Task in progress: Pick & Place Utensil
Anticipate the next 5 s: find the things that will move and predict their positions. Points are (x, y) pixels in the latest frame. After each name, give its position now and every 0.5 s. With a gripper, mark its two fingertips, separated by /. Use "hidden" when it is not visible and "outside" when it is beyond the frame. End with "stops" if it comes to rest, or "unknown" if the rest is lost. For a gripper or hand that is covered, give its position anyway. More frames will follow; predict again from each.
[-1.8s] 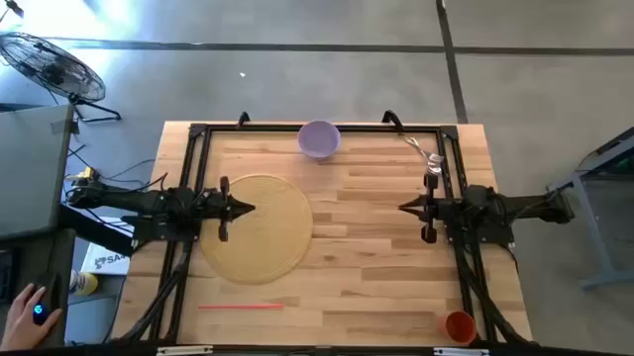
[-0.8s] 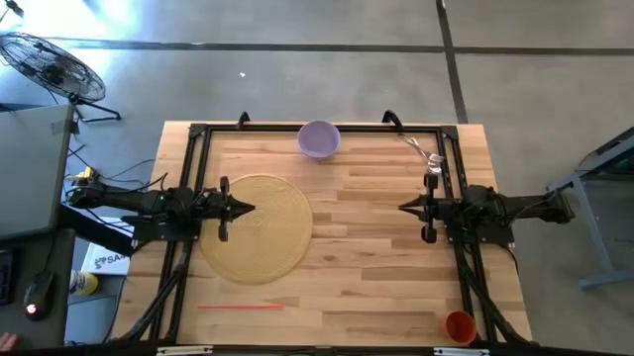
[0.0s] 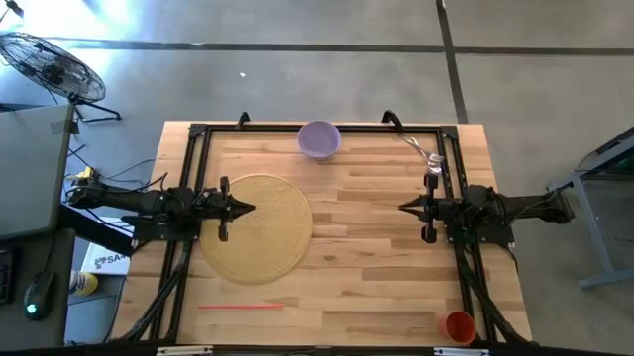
robot's left gripper: (255, 208)/(255, 209) (255, 206)/(255, 206) (257, 192)/(257, 192) (272, 193)/(272, 193) (290, 194)/(292, 203) (303, 173)/(303, 188) (314, 156)/(313, 171) (316, 136)/(318, 151) (324, 141)/(326, 156) (322, 143)/(325, 156) (317, 148)/(319, 161)

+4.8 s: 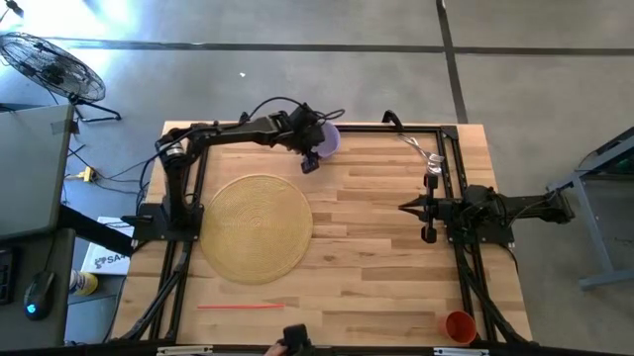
purple bowl: (319, 139) (319, 139) (319, 139) (318, 139) (315, 140) (310, 151) (298, 186) (266, 205) (252, 213) stops
robot's left gripper: (318, 146)/(321, 158) (318, 151)/(320, 163) (319, 156)/(319, 161) (319, 158)/(319, 159) (318, 158)/(318, 158) (314, 172)/(314, 172) (300, 209)/(300, 209) (267, 228)/(267, 229) (262, 235)/(262, 236) (262, 235)/(262, 235) (263, 236)/(265, 241)

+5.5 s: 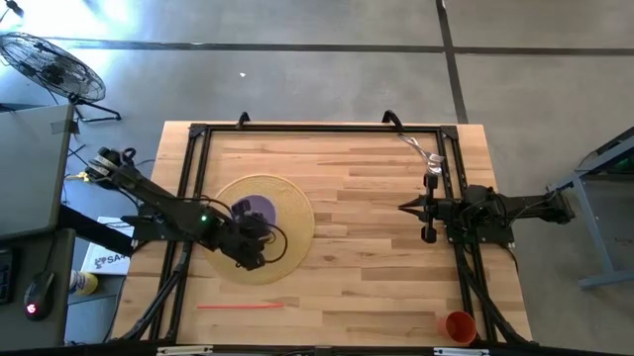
metal spoon: (423, 154) (423, 154) (423, 154) (423, 154) (423, 154) (423, 154) (423, 154) (423, 154) (423, 154) (415, 163) (411, 169)
metal fork: (422, 149) (422, 149) (422, 149) (422, 149) (422, 149) (422, 149) (422, 149) (422, 149) (422, 149) (418, 155) (414, 159)
robot's left gripper: (268, 226)/(271, 237) (282, 216)/(286, 227) (290, 220)/(294, 231) (292, 207)/(297, 218) (308, 169)/(312, 179) (309, 145)/(312, 155) (307, 159)/(310, 168) (306, 171)/(308, 180) (306, 189)/(307, 199) stops
robot's right gripper: (398, 208)/(398, 207) (398, 208)/(398, 207) (398, 208)/(398, 207) (403, 205)/(403, 204) (396, 174)/(396, 174) (400, 156)/(405, 154) (410, 160)/(420, 159) (418, 160)/(428, 161) (416, 168)/(425, 169) (398, 182)/(408, 182) (406, 170)/(415, 170)

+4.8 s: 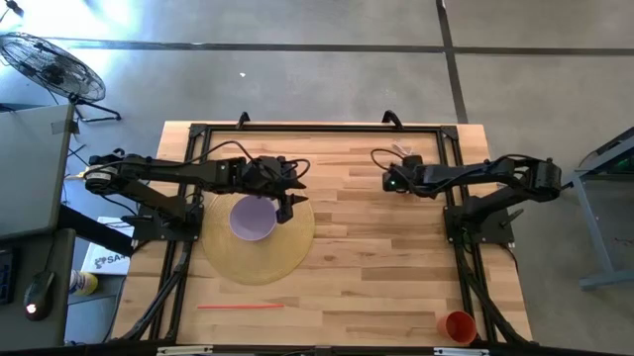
metal spoon: (410, 168) (411, 169) (408, 170) (402, 176) (382, 186) (346, 187) (333, 188) (332, 188) (332, 188) (330, 188) (322, 188)
robot's left gripper: (306, 187)/(308, 198) (305, 191)/(307, 201) (309, 191)/(310, 202) (303, 191)/(305, 201) (306, 179)/(308, 188) (308, 172)/(311, 179) (309, 166)/(313, 172) (315, 172)/(318, 177) (316, 172)/(320, 177) stops
robot's right gripper: (399, 177)/(409, 176) (404, 175)/(411, 176) (405, 178)/(406, 178) (405, 188)/(406, 188) (385, 190)/(385, 190) (348, 193)/(348, 192) (337, 192)/(337, 192) stops

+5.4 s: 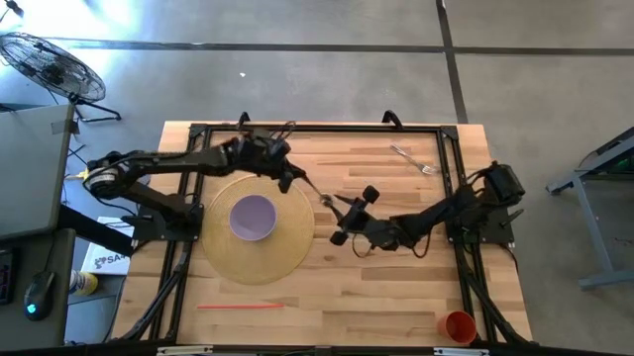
metal spoon: (316, 189) (281, 190) (253, 193) (252, 203) (254, 206) (254, 204) (255, 202) (255, 204) stops
robot's left gripper: (305, 172)/(305, 172) (263, 161)/(263, 161) (251, 166)/(251, 166) (253, 180)/(253, 180) (255, 183)/(256, 183) (256, 180)/(256, 180) (258, 175)/(258, 175) (260, 176)/(260, 177) (260, 175)/(260, 176) (258, 172)/(260, 177) (258, 184)/(260, 189)

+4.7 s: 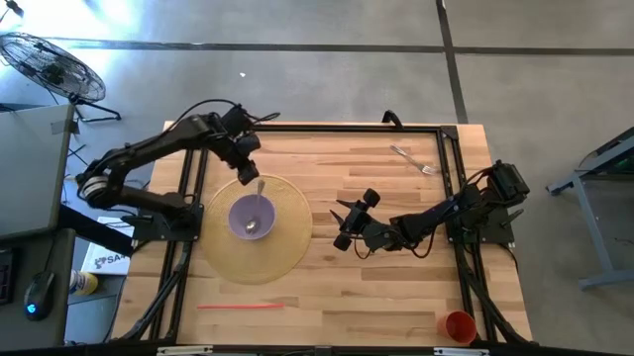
metal fork: (413, 160) (413, 160) (413, 160) (413, 160) (413, 160) (411, 160) (407, 160) (404, 160) (398, 164) (384, 169) (359, 181)
robot's left gripper: (256, 171)/(258, 175) (262, 194)/(263, 200) (281, 183)/(282, 190) (282, 184)/(284, 190) (283, 186)/(285, 193) (284, 186)/(285, 193) (284, 186)/(285, 193) (285, 186)/(286, 192) (288, 183)/(289, 189) (284, 176)/(287, 182) (286, 173)/(289, 178)
robot's right gripper: (330, 210)/(335, 202) (332, 205)/(338, 198) (345, 178)/(352, 173) (372, 164)/(380, 161) (390, 152)/(399, 151) (403, 156)/(411, 156) (402, 159)/(409, 159) (399, 163)/(403, 163) (396, 166)/(398, 166) (389, 172)/(391, 172) (367, 180)/(368, 179)

